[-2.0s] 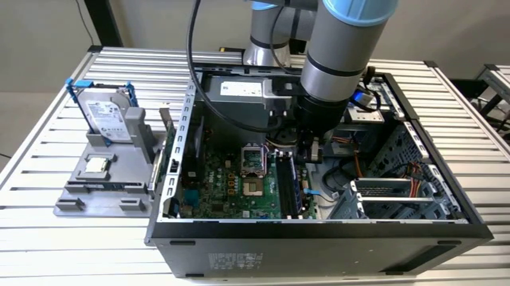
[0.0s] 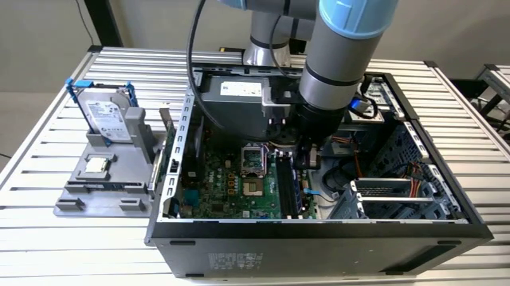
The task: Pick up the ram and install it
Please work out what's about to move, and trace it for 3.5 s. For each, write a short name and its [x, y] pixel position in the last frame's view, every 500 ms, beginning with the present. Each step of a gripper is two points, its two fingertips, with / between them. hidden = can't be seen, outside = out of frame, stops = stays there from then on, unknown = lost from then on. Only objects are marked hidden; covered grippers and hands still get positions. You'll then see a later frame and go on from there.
gripper: [297, 168]/[297, 168] [296, 170]/[296, 170] [296, 172]/[296, 172] [296, 172]/[296, 172] [298, 166]/[298, 166] [300, 159]/[300, 159] [303, 151]/[303, 151] [304, 148]/[304, 148]

